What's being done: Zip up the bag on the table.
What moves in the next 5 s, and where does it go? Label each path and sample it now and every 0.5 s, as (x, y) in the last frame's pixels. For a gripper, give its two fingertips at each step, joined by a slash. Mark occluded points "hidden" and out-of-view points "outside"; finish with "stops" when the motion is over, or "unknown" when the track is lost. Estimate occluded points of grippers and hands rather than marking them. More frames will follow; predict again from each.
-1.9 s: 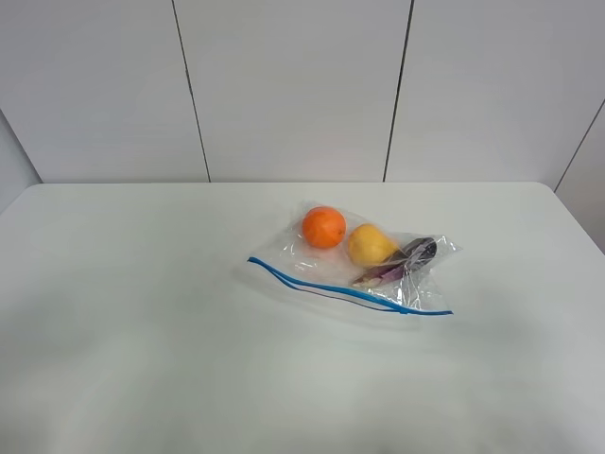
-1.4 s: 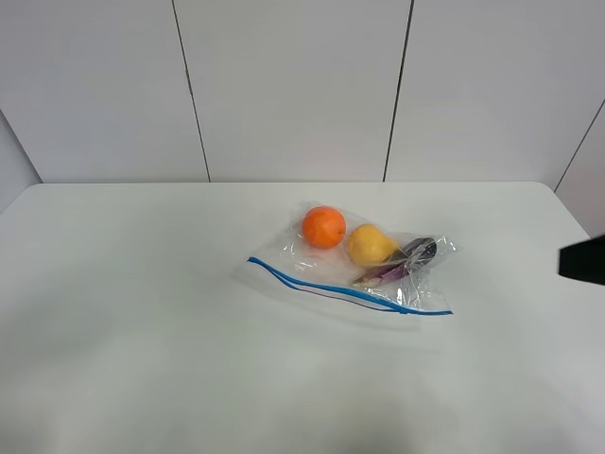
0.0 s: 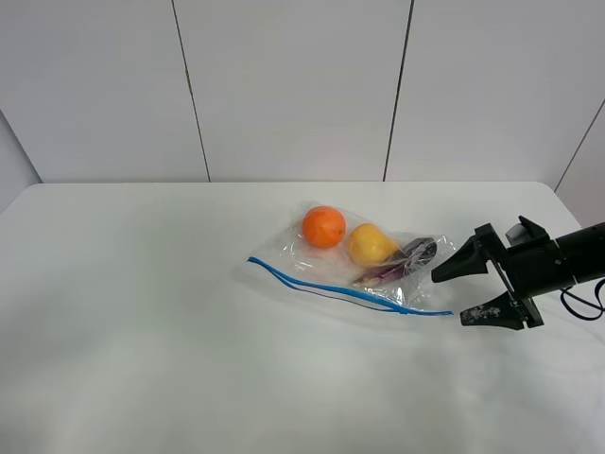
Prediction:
clear zip bag with blue zipper: (354, 262) (354, 262) (354, 262) (354, 262) (354, 262) (354, 262) (353, 262) (353, 261) (343, 246) (333, 234) (330, 232)
orange: (323, 227) (323, 227) (323, 227) (323, 227) (323, 227) (323, 227) (323, 227) (322, 228) (316, 221) (312, 217) (311, 217)
yellow pear: (371, 246) (371, 246) (371, 246) (371, 246) (371, 246) (371, 246) (370, 246) (369, 245) (360, 239) (352, 236) (349, 236)
purple eggplant: (400, 263) (400, 263) (400, 263) (400, 263) (400, 263) (400, 263) (400, 262) (400, 261) (391, 251) (383, 245) (380, 246)
right gripper: (432, 276)/(461, 319) (431, 292)/(449, 321) (431, 301)/(442, 320) (433, 306)/(441, 318) (433, 306)/(442, 320) (424, 306)/(434, 322) (423, 305)/(431, 318) (425, 303)/(429, 312) (410, 275)/(412, 282) (396, 249)/(398, 256) (391, 238)/(393, 246)

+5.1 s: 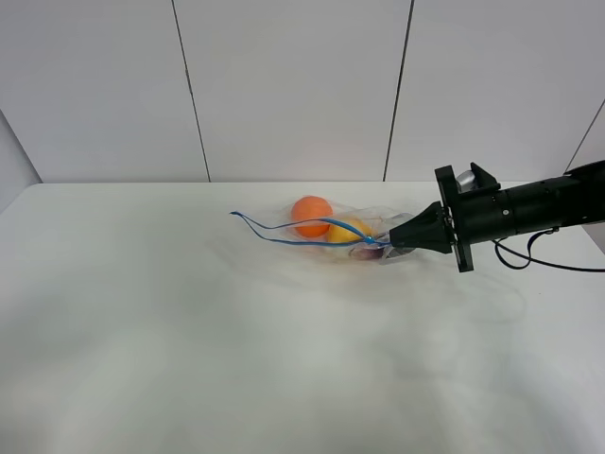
left gripper: outside outside (62, 121)/(100, 137) (132, 103)/(153, 169) (261, 123)/(269, 219) (319, 157)/(320, 239) (362, 192)/(358, 254) (378, 225)/(375, 252) (372, 236)/(372, 242) (371, 236)/(371, 242) (353, 231)/(353, 237)

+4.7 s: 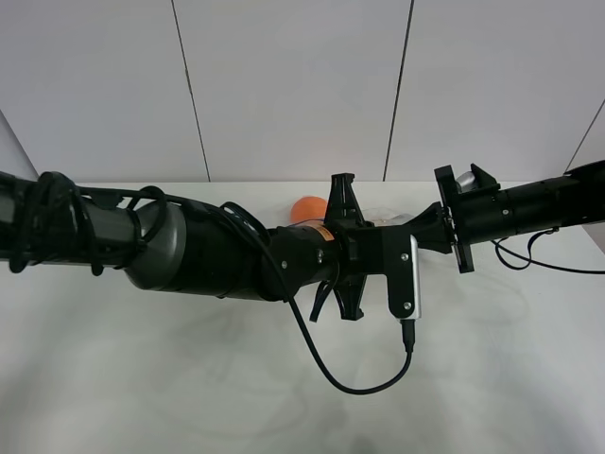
left gripper: (371, 236)/(371, 242) (344, 228)/(344, 233) (316, 219)/(316, 225) (289, 210)/(289, 216) (259, 201)/(259, 206) (241, 196)/(241, 201) (229, 193)/(233, 202) (204, 187)/(217, 203) (158, 189)/(176, 209) (109, 198)/(133, 221) (61, 208)/(89, 233)

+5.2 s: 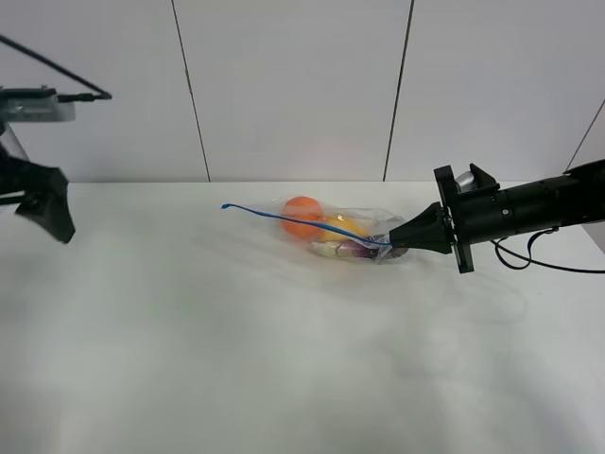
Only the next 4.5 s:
clear zip bag with blue zipper: (324, 230) (324, 230) (324, 232) (325, 242) (326, 252) (326, 262) stops
orange: (302, 218) (302, 218) (301, 218) (300, 221) (299, 225) (297, 230) stops
yellow pear: (342, 234) (342, 234) (342, 234) (343, 237) (343, 239) (341, 246) stops
purple eggplant: (365, 249) (365, 249) (365, 250) (367, 255) (368, 259) (370, 266) stops
right gripper: (389, 236)/(392, 243) (389, 236)/(392, 244) (390, 236)/(397, 247) (393, 235)/(414, 259) (396, 234)/(432, 271) (456, 235)/(514, 250) (492, 199)/(560, 205) (529, 233)/(585, 246) (570, 318)/(603, 341) (587, 365)/(603, 388)

